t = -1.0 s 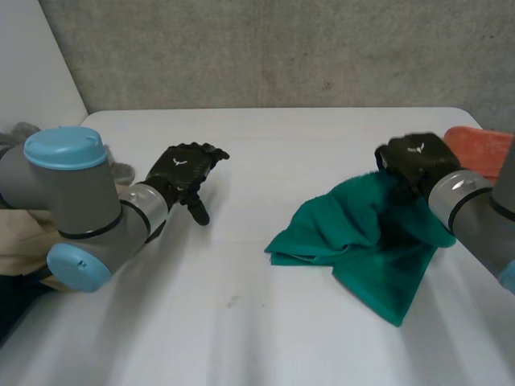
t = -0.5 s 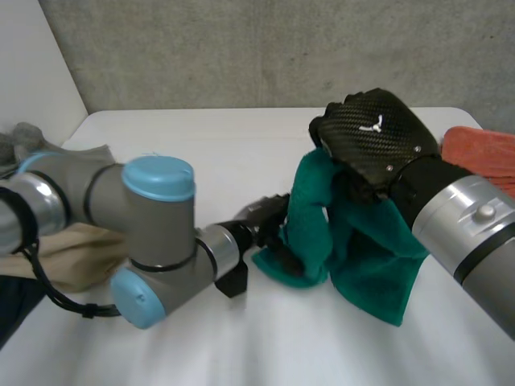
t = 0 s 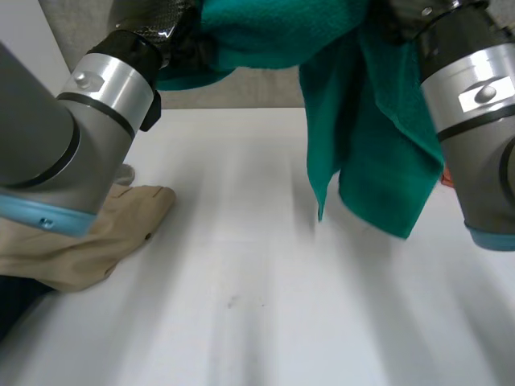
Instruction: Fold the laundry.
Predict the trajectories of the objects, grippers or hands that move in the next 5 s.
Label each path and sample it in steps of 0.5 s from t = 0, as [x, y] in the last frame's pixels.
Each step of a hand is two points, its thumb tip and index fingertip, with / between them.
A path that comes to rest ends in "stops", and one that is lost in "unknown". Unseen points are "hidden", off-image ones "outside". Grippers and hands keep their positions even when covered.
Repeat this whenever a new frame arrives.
green towel: [338, 84] [297, 260] [299, 259] [299, 256] [289, 236] [250, 202] [274, 210] [294, 217] [294, 217] [297, 219] [294, 230]
left robot hand: [208, 58]/[214, 34] [178, 269]/[201, 201] [144, 300]/[162, 241] [150, 264]/[161, 238] [135, 182]/[142, 166] [108, 125]/[118, 100] [122, 196]/[138, 149] [135, 253]/[154, 195] [141, 255]/[150, 226] [130, 250]/[140, 231] [120, 248]/[136, 229]
right robot hand: [383, 34]/[369, 10] [348, 285]/[299, 222] [416, 250]/[372, 188] [387, 248]/[346, 187] [357, 196]/[318, 151] [343, 154]/[330, 135] [387, 194]/[364, 152] [420, 228]/[391, 170] [413, 232]/[391, 190] [439, 223]/[421, 201] [473, 233]/[453, 219]

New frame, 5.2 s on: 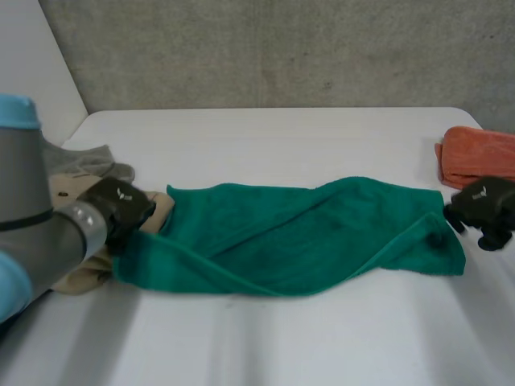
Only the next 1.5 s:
green towel: [290, 236] [290, 232] [310, 228] [312, 185]
left robot hand: [119, 250]/[137, 230] [118, 233]/[133, 214] [87, 285]/[107, 265] [126, 125]/[136, 109]
right robot hand: [483, 244]/[461, 230] [447, 244]/[411, 210] [503, 244]/[488, 230] [497, 132]/[480, 121]

